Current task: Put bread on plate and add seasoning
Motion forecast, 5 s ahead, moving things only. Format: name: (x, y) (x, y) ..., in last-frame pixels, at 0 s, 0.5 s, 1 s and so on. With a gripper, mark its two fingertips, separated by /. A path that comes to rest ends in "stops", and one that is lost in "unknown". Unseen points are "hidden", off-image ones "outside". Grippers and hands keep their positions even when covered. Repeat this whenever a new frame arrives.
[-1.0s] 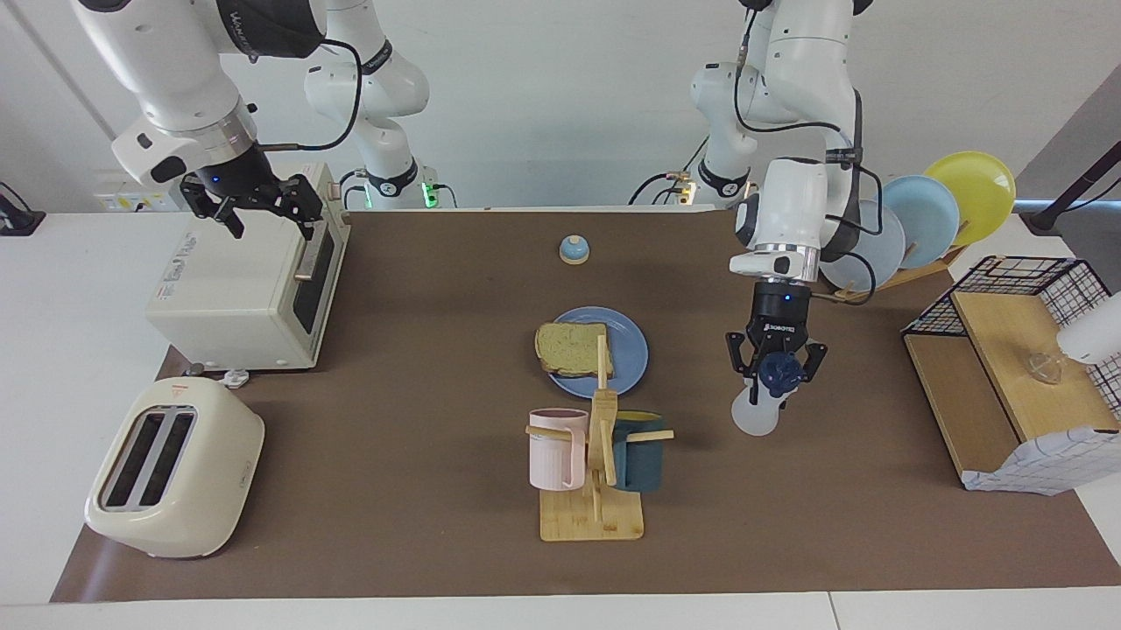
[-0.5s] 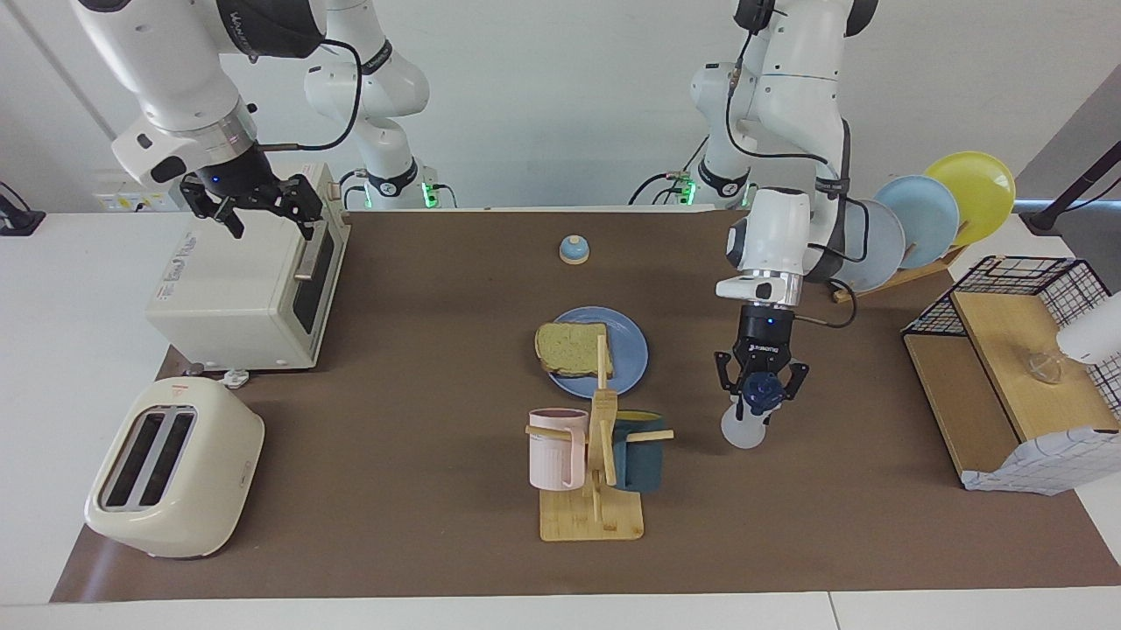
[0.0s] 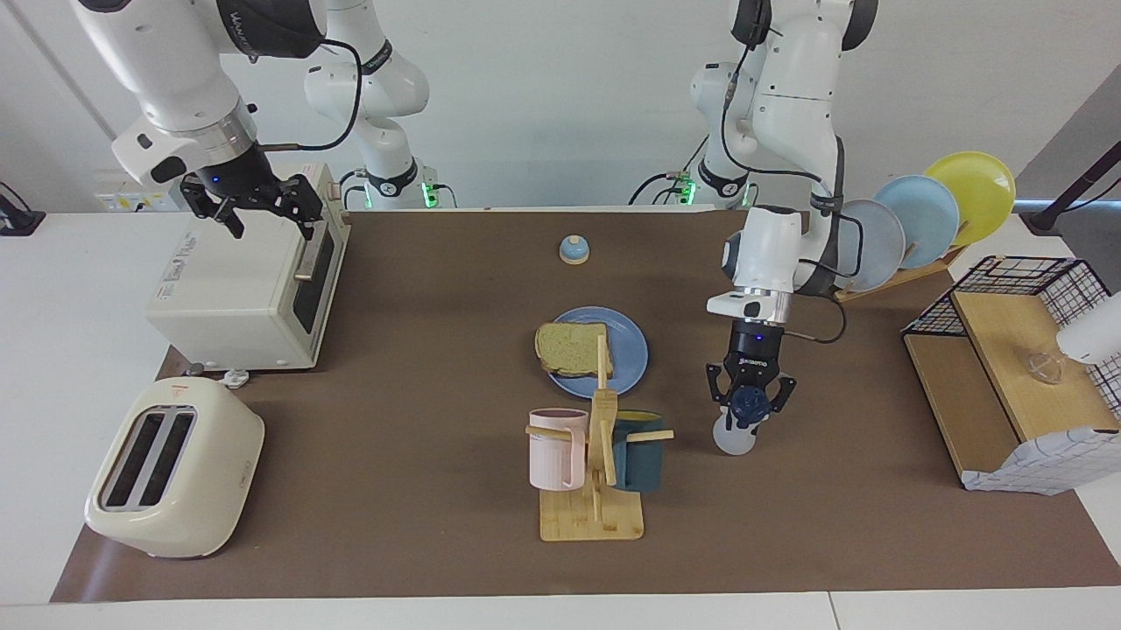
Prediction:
robot's left gripper: (733, 430)/(755, 434) (731, 432)/(754, 436) (725, 429)/(761, 435) (716, 420)/(771, 430) (714, 414)/(767, 423) (717, 393)/(770, 402) (725, 361)/(779, 369) (741, 317)/(798, 326) (760, 278)/(822, 287) (781, 227)/(846, 236) (813, 202)/(874, 209)

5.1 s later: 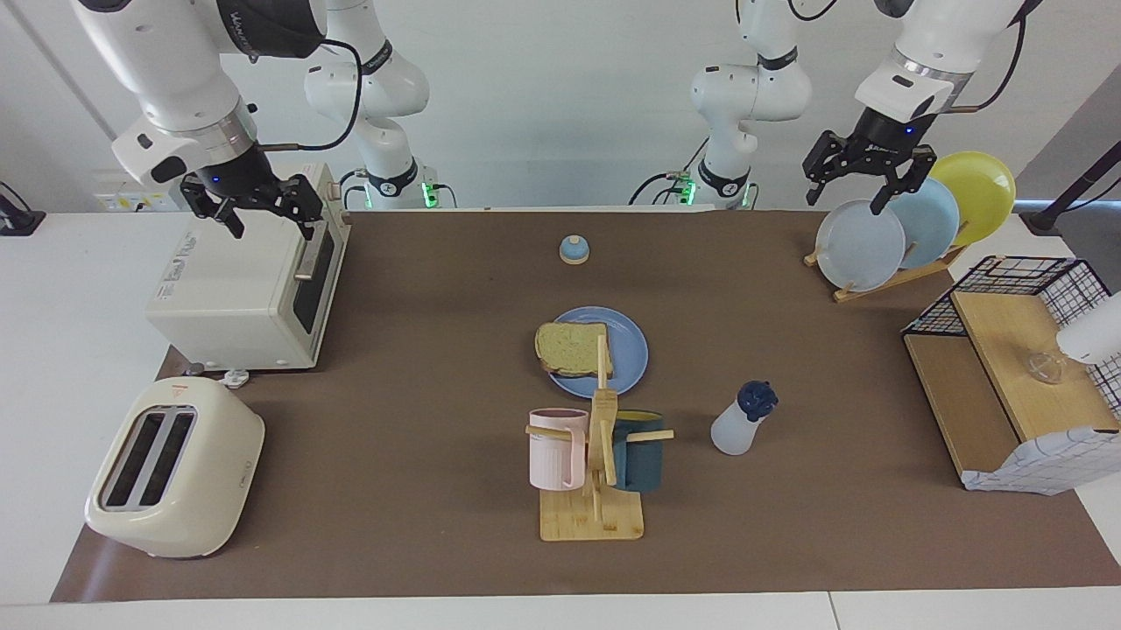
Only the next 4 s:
robot's left gripper: (816, 200)/(876, 208) (824, 200)/(881, 205) (834, 198)/(892, 203) (845, 195)/(905, 200) (843, 211)/(904, 216) (840, 231)/(899, 235) (847, 227)/(910, 228) stops

